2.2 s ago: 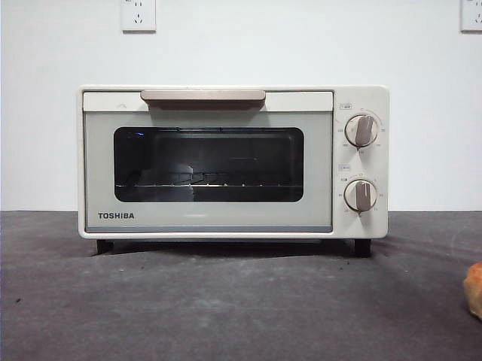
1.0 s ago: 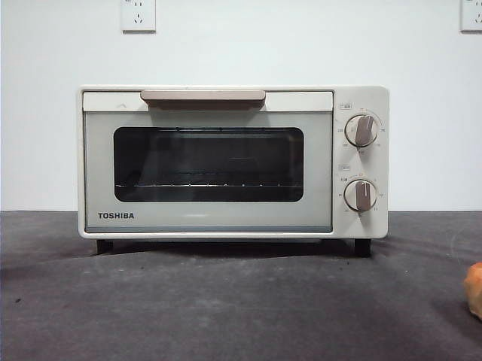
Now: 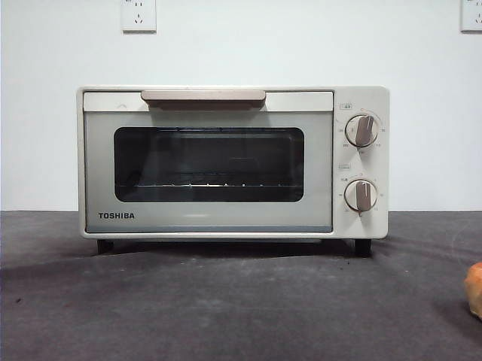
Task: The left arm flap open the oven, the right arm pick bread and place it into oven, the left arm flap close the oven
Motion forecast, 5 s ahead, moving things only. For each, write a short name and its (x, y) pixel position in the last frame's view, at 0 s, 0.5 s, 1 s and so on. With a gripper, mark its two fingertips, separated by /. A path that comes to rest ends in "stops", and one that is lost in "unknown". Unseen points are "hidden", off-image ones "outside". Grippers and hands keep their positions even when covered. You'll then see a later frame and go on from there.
oven door with window and handle: (208, 161) (208, 161) (208, 161) (208, 161) (208, 161) (208, 161) (208, 161) (207, 161) (206, 161) (201, 182) (198, 204)
golden bread roll: (477, 291) (477, 291) (477, 291) (477, 291) (477, 285) (475, 226) (469, 88) (468, 35) (472, 29) (473, 20) (468, 15)
left gripper: outside outside outside outside outside outside (180, 55)/(187, 48) (190, 91)/(197, 85) (191, 105)/(198, 99) (157, 169)/(165, 163) (143, 210)/(152, 203)

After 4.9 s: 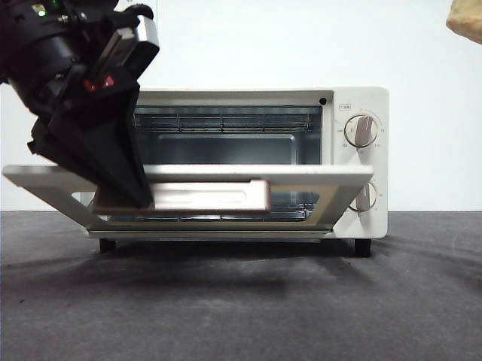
oven door with window and handle: (198, 197) (198, 250) (198, 250) (198, 250) (198, 250) (198, 250) (198, 250) (198, 250) (198, 250) (198, 250) (199, 244)
golden bread roll: (470, 17) (455, 5) (320, 81) (259, 133) (255, 156) (263, 169) (264, 173) stops
left gripper: (144, 208)/(152, 201) (140, 223)/(150, 215) outside outside outside outside outside outside outside outside outside
right gripper: outside outside (303, 62)/(326, 72) (251, 116)/(271, 125) (249, 146)/(270, 151) (224, 141)/(280, 170) (227, 95)/(287, 132) outside outside outside outside

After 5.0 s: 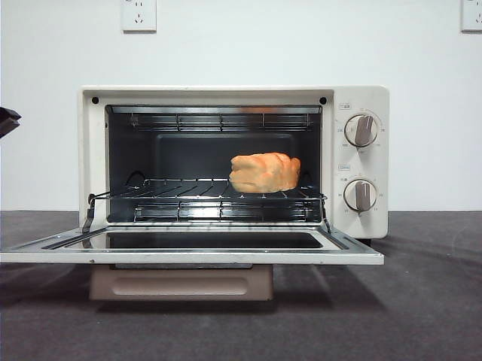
oven door with window and handle: (199, 247) (205, 184) (209, 160) stops
golden bread roll: (265, 173) (266, 163) (264, 165) stops
left gripper: outside (55, 199)/(62, 192) (102, 110)/(106, 105) outside outside outside outside outside outside outside outside

